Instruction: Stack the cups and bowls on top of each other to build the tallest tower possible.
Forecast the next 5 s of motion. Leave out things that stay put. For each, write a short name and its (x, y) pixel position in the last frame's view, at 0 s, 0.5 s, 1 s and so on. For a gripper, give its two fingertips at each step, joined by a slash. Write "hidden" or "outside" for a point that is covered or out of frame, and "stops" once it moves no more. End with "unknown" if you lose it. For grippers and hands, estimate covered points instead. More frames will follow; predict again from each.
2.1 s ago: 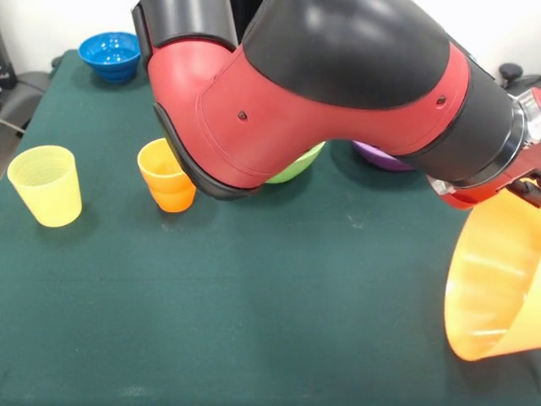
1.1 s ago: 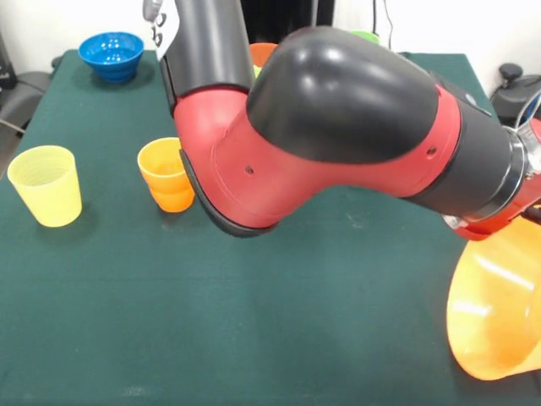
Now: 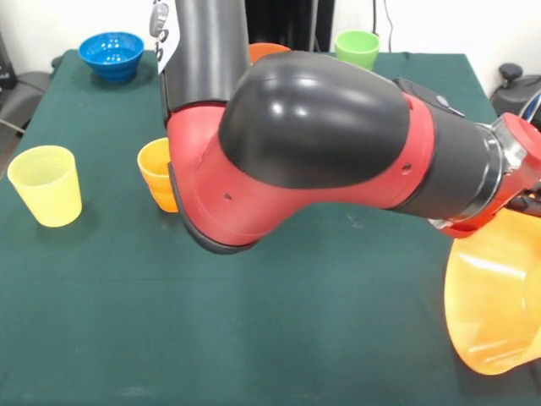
large orange bowl: (521, 277) (516, 277) (513, 277) (512, 278) (514, 282) (515, 287) (514, 293) (510, 297) (501, 301) (484, 302) (456, 322)
gripper: outside (532, 207)/(532, 207) (516, 208)/(516, 208) (509, 211)/(509, 211) (515, 216)/(515, 216) (521, 224)/(521, 224) (519, 237)/(519, 237) (512, 246)/(512, 246) (495, 263)/(495, 263) (459, 275)/(459, 275) (456, 307)/(420, 345)

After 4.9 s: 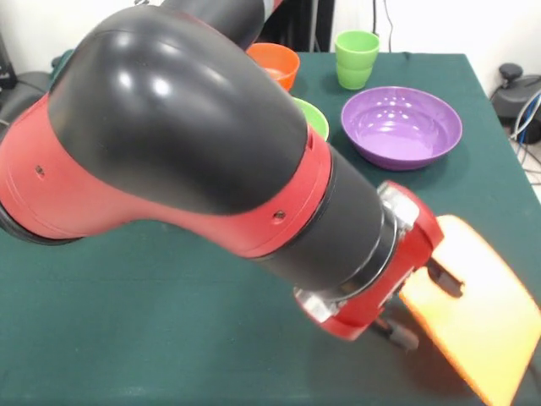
large orange bowl: (473, 309) (386, 377) hidden hidden hidden hidden hidden hidden hidden hidden hidden
gripper: (459, 290)/(424, 329) (435, 359)/(395, 394) (410, 383)/outside (389, 383)/outside (372, 342)/(335, 378) (356, 314)/(319, 350) (337, 329)/(300, 364) (314, 336)/(278, 368) (288, 338)/(251, 367) (277, 328)/(240, 357) (251, 319)/(213, 347)

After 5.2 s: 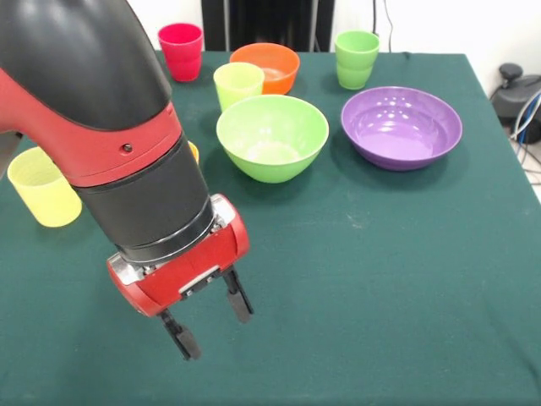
gripper: (245, 320)/(207, 347) (251, 329)/(213, 355) (272, 326)/(236, 352) (258, 312)/(222, 337) (240, 260)/(205, 284) (231, 252)/(192, 272) (224, 247)/(187, 264) (230, 248)/(197, 264) (242, 250)/(212, 264) (237, 256)/(207, 267) (237, 257)/(206, 266)

